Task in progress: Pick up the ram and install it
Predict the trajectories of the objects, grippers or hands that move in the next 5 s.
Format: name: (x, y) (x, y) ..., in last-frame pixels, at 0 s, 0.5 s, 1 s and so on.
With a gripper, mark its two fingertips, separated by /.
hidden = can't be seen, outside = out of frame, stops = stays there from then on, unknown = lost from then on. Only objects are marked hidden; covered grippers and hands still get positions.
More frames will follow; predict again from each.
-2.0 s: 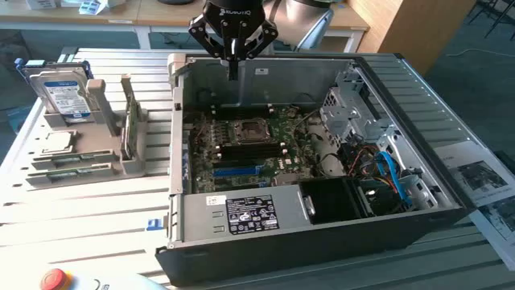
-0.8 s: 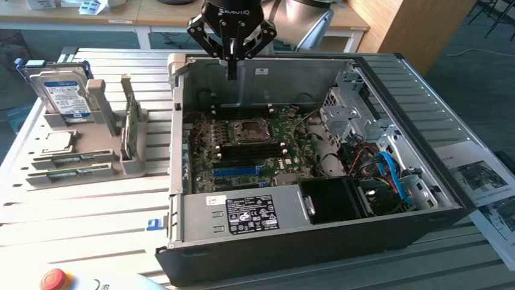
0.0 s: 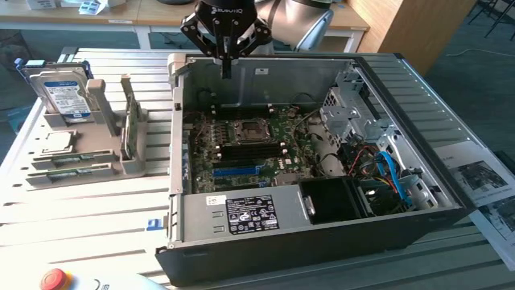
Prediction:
gripper: (224, 76)/(224, 76) (219, 75)/(218, 75) (213, 74)/(213, 74) (208, 74)/(207, 74) (202, 73)/(202, 73) (196, 73)/(196, 73) (191, 72)/(190, 72) (185, 72)/(185, 72) (179, 71)/(179, 71) (173, 71)/(173, 71) (167, 70)/(167, 70)

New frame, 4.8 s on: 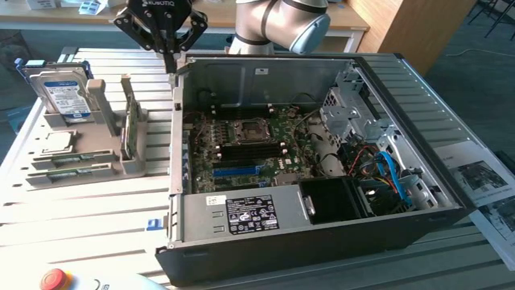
gripper: (169, 71)/(169, 71) (164, 70)/(163, 70) (158, 69)/(157, 69) (151, 69)/(151, 69) (144, 68)/(144, 68) (137, 67)/(136, 67) (129, 66)/(129, 66) (122, 65)/(121, 65) (114, 65)/(114, 65) (106, 65)/(106, 65) (98, 64)/(98, 64)

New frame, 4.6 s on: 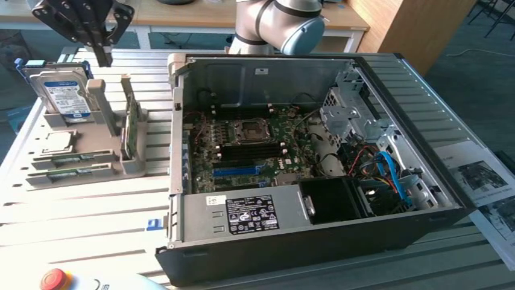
gripper: (105, 65)/(104, 65) (97, 64)/(96, 64) (89, 64)/(88, 64) (81, 63)/(81, 63) (74, 62)/(73, 62) (62, 61)/(62, 61) (57, 60)/(57, 60) stops

